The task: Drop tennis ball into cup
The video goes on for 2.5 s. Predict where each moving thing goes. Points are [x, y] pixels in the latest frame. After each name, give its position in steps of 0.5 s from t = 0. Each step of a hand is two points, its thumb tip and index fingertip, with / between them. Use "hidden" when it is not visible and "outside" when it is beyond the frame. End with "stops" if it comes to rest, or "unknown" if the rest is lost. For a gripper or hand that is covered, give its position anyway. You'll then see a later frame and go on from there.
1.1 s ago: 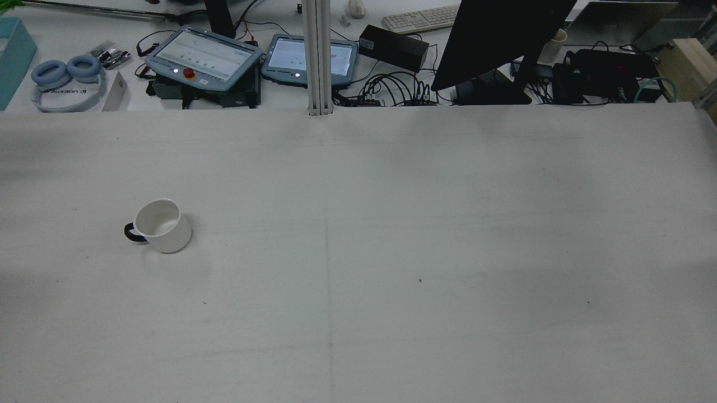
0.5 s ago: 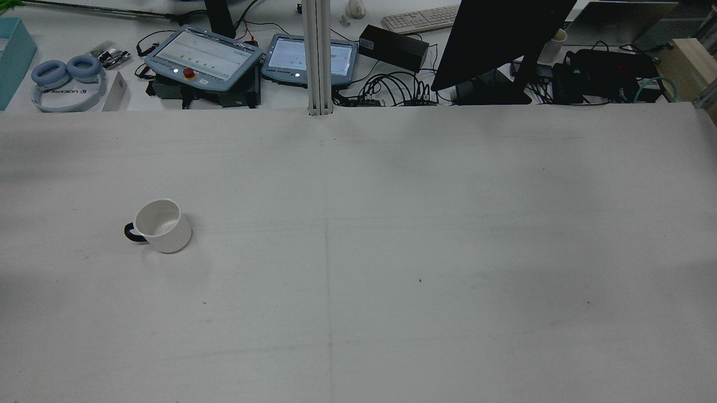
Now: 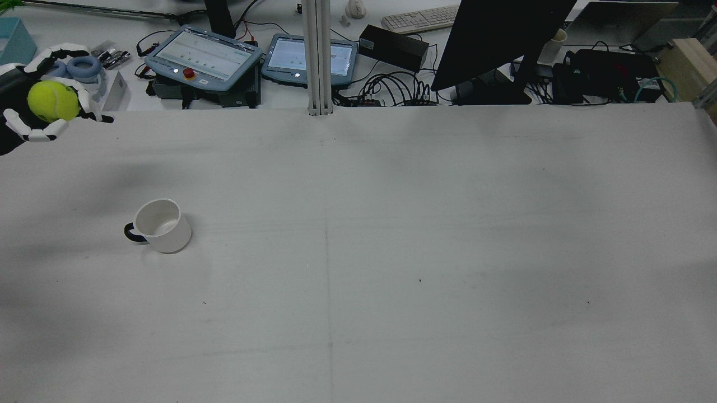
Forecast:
yellow tennis ball: [54, 102] [119, 156] [146, 190] [158, 221] stops
five-fingered robot hand: [66, 123]/[87, 54] [130, 178]/[156, 115] [160, 205]/[183, 143] [158, 200]/[178, 134] [104, 145]/[119, 89] [15, 75]/[22, 45]

